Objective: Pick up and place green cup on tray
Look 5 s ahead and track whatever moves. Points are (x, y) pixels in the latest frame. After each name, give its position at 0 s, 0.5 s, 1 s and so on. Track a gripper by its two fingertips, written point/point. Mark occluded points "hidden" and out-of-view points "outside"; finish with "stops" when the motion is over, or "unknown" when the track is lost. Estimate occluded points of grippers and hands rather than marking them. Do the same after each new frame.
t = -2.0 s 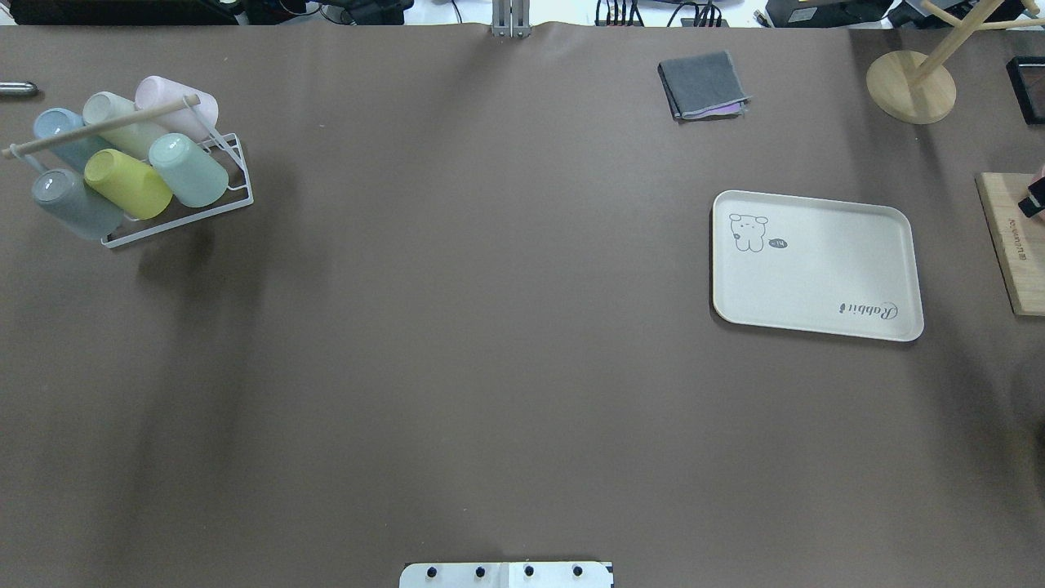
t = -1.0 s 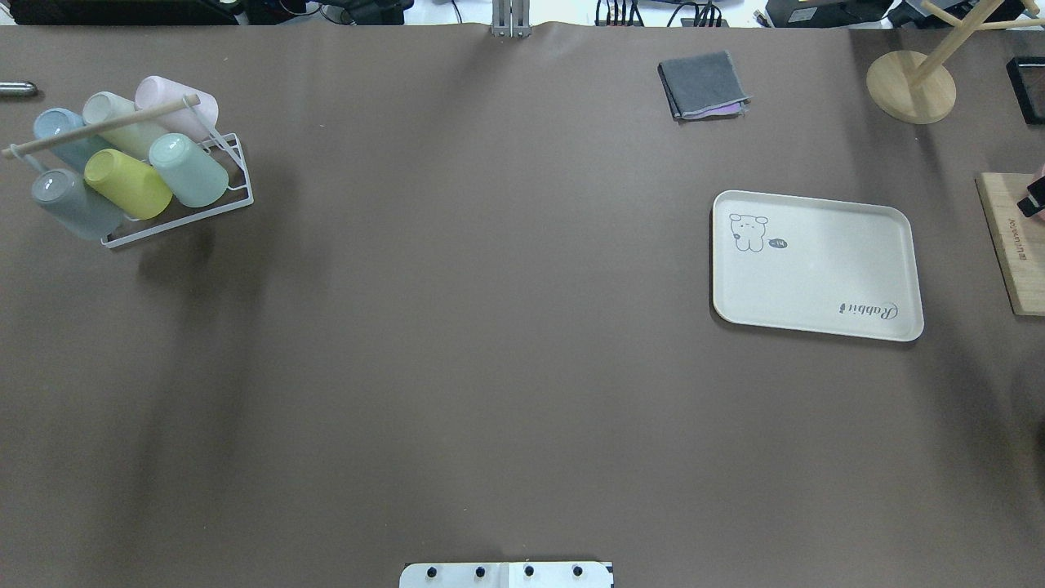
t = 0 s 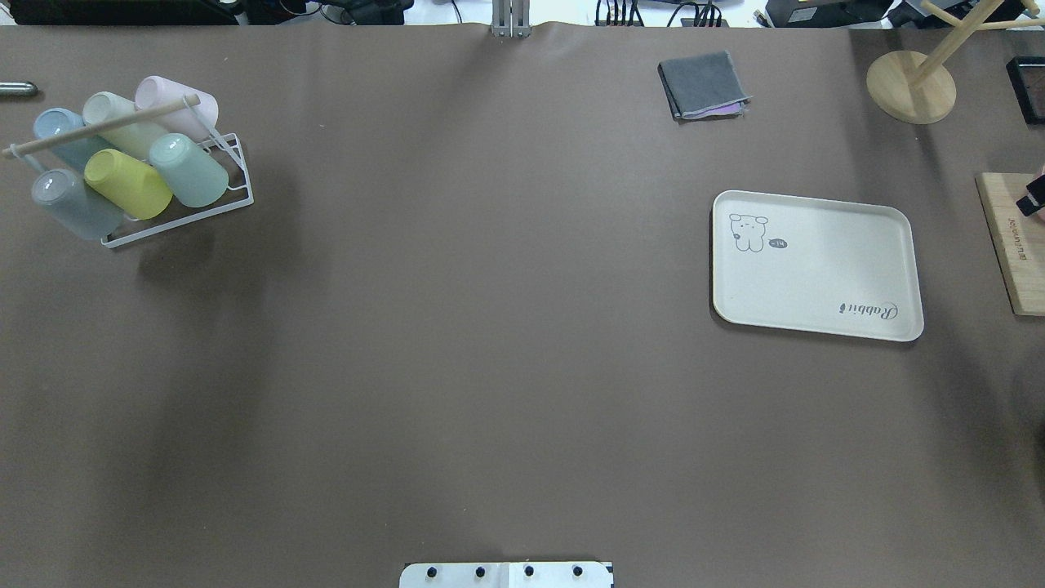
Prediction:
robot's left gripper: outside outside outside outside outside outside outside outside (16, 48)/(65, 125) (74, 34)/(99, 116) (98, 33)/(85, 108)
robot's right gripper: (1024, 210)/outside (1014, 212)/outside (988, 217)/outside (976, 226)/(1038, 217) (963, 239)/(1025, 231) (938, 253)/(1001, 248) (933, 256)/(993, 256) (915, 249)/(973, 254) (914, 256)/(972, 262) (912, 266)/(963, 271) (904, 270)/(948, 273)

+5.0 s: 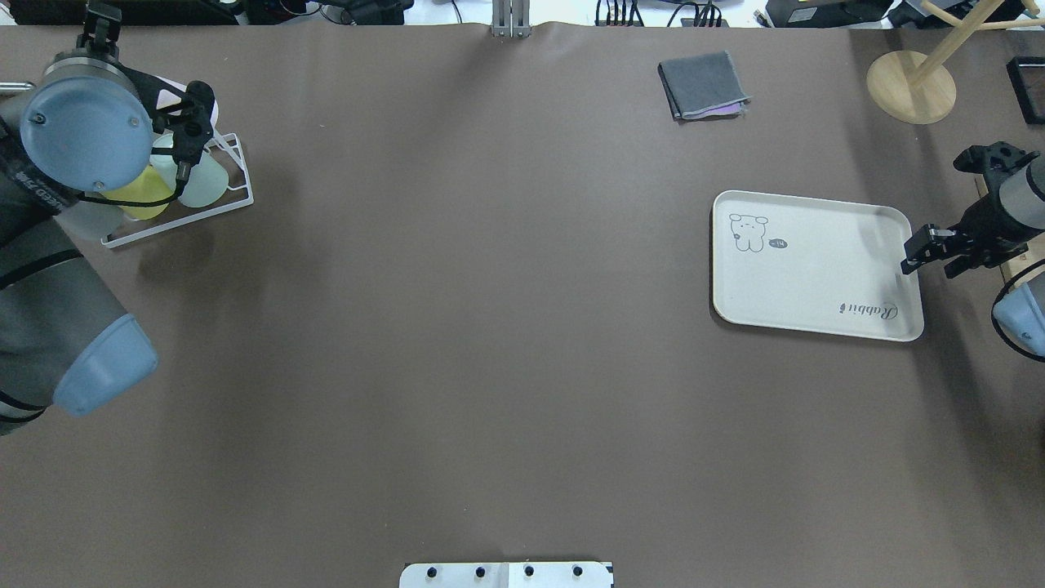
white rectangular tray: (816, 266) (816, 266) (816, 273) (778, 274) (686, 276) (592, 294) (509, 315) (477, 333) (475, 346) (501, 342) (509, 343)
robot's left gripper: (101, 34)/(85, 108) (177, 99)/(125, 147) (209, 140)/(143, 168) (209, 144)/(144, 168) (209, 144)/(146, 168) (212, 149)/(150, 172) (212, 152)/(151, 175) (218, 151)/(158, 174) (215, 151)/(162, 171) (210, 150)/(167, 166) (213, 147)/(169, 162)
robot's right gripper: (904, 270)/(947, 273) (904, 275)/(930, 277) (910, 278)/(913, 278) (879, 269)/(882, 269) (787, 264)/(790, 264) (676, 289)/(679, 290) (614, 310)/(617, 310) (578, 325)/(581, 325) (582, 333)/(586, 333) (600, 331)/(604, 331) (609, 333)/(612, 333)

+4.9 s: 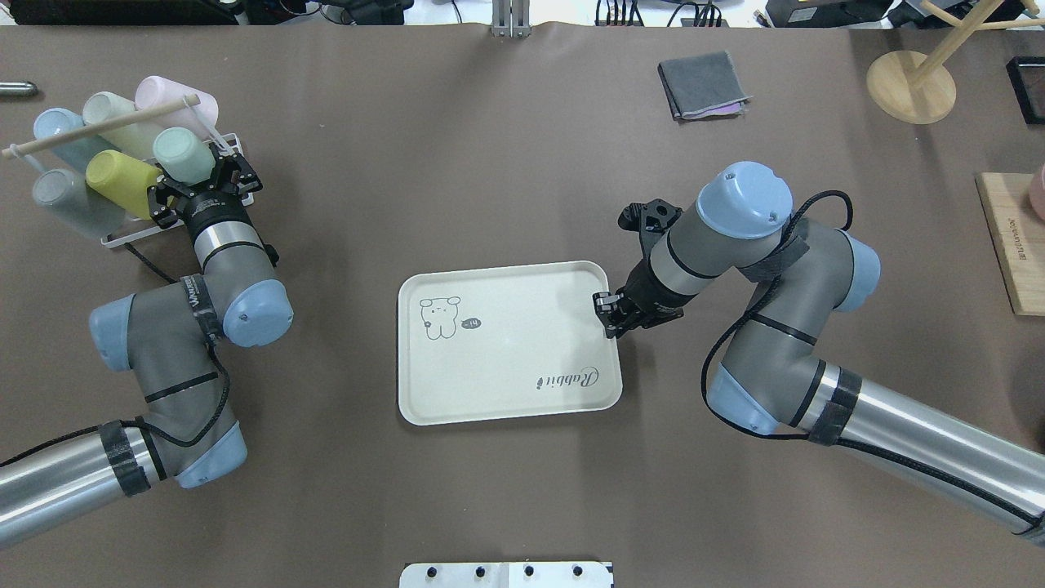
mint green cup: (191, 165) (200, 152) (193, 142) (183, 134) (175, 111) (194, 91) (222, 89) (261, 109) (308, 140) (357, 179) (417, 226)
robot's left gripper: (211, 148)/(167, 164) (224, 138)/(179, 151) (220, 128)/(173, 140) (208, 118)/(160, 131) (204, 99)/(152, 109) (230, 83)/(178, 96) (279, 85)/(236, 102) (303, 95)/(267, 114) (344, 122)/(328, 157) (393, 165)/(397, 213) (430, 211)/(449, 256)
robot's right gripper: (608, 333)/(611, 333) (605, 328)/(620, 329) (644, 271)/(687, 277) (794, 206)/(840, 207) (989, 190)/(1043, 184) outside outside outside outside outside outside

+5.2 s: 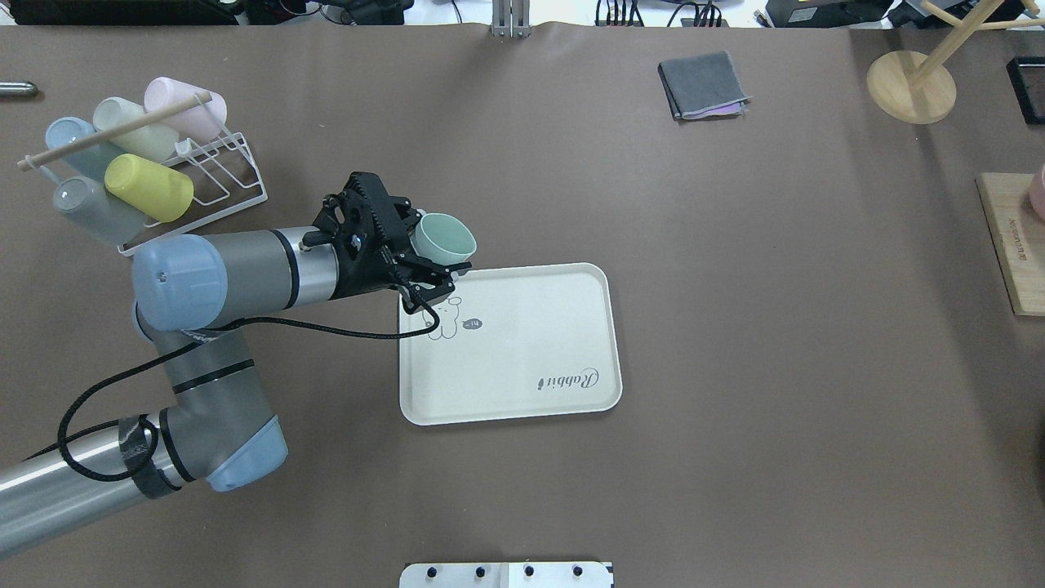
mint green cup: (438, 242) (472, 262) (506, 282) (521, 296) (510, 301) (511, 321) (496, 328) (479, 333) (482, 338) stops
robot's left gripper: (446, 223)/(467, 265) (496, 255)/(518, 293) (529, 275)/(547, 315) (530, 275)/(545, 317) (518, 283)/(532, 323) (523, 303)/(537, 344) (508, 298)/(527, 355) (478, 299)/(495, 356) (487, 299)/(504, 359) (503, 288)/(524, 349) (464, 219)/(495, 273)

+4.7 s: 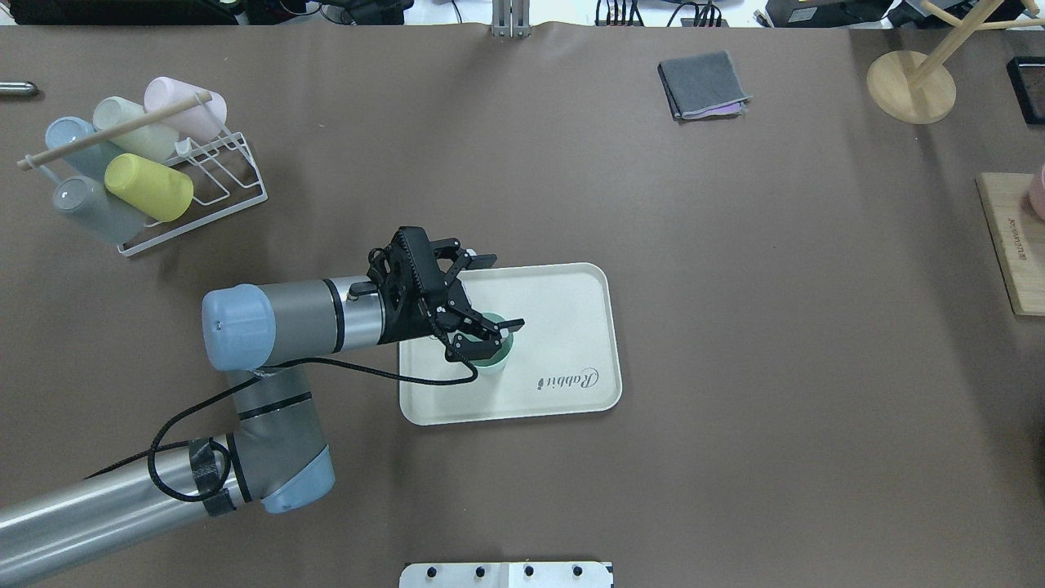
robot's left gripper: (495, 262)/(520, 321) (421, 190)/(457, 240) (305, 134)/(353, 180) (158, 53)/(222, 95) outside/(47, 109) outside outside outside outside outside outside

